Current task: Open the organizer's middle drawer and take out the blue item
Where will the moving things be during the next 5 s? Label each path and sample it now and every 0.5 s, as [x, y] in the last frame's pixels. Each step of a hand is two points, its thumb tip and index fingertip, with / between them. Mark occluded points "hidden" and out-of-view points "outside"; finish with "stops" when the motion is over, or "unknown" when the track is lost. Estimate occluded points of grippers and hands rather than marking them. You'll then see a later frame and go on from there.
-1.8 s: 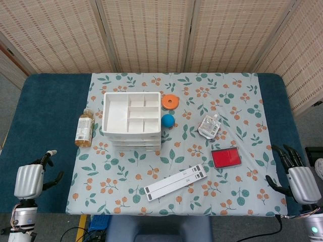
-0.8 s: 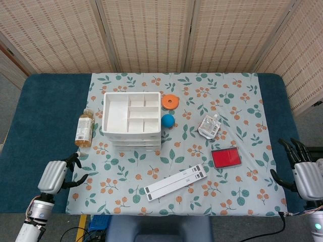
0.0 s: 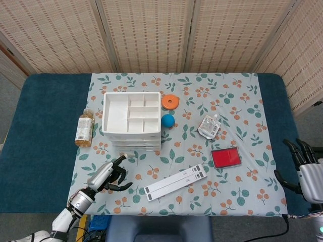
left robot hand: [132, 184]/[130, 154] [149, 174]/[141, 147] [147, 167]/[138, 143] [145, 161]/[138, 140] [146, 157]/[140, 138] [147, 153]/[141, 139] [146, 152]/[143, 139] [145, 156]/[142, 143] [144, 163]/[139, 147] [135, 172]/[129, 150] [122, 171]/[118, 148]

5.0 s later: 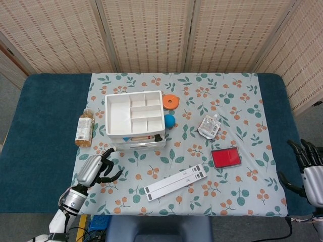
clear plastic drawer: [137, 134] [137, 134] [137, 138] [137, 144] [136, 150] stops
small blue and white block: [127, 137] [127, 137] [126, 141] [125, 147] [125, 153] [125, 153] [125, 153] [125, 153] [125, 153] hidden hidden
short wooden pencil: [142, 139] [142, 139] [142, 144] [141, 151] [141, 158] stops
small black piece: [158, 137] [158, 137] [157, 143] [157, 151] [157, 158] stops
left robot hand: [122, 171]/[118, 148] [119, 163]/[118, 140] [118, 166]/[117, 146] [116, 171]/[116, 154] [114, 175]/[116, 158] [114, 169]/[116, 151] [116, 157]/[122, 140] [123, 155]/[136, 138] [124, 154]/[139, 138] [127, 157]/[143, 142] [128, 158]/[146, 143]
right robot hand: [280, 172]/[289, 141] [281, 173]/[290, 142] [280, 173]/[289, 142] [279, 172]/[288, 141] [280, 172]/[289, 141] [283, 170]/[291, 139] [284, 169]/[293, 136] [284, 170]/[293, 137] [283, 170]/[292, 138] [284, 171]/[293, 139] [285, 171]/[295, 139]

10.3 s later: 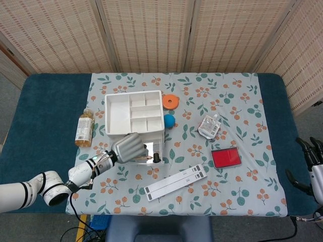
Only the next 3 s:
small blue and white block: hidden hidden hidden [88, 150] [74, 159] [90, 170] [92, 174]
left robot hand: [132, 158]/[145, 147] [130, 157]/[143, 145] [111, 154]/[122, 138] [91, 157]/[94, 138] [78, 166]/[79, 150] [90, 175]/[91, 156] [82, 169]/[80, 145]

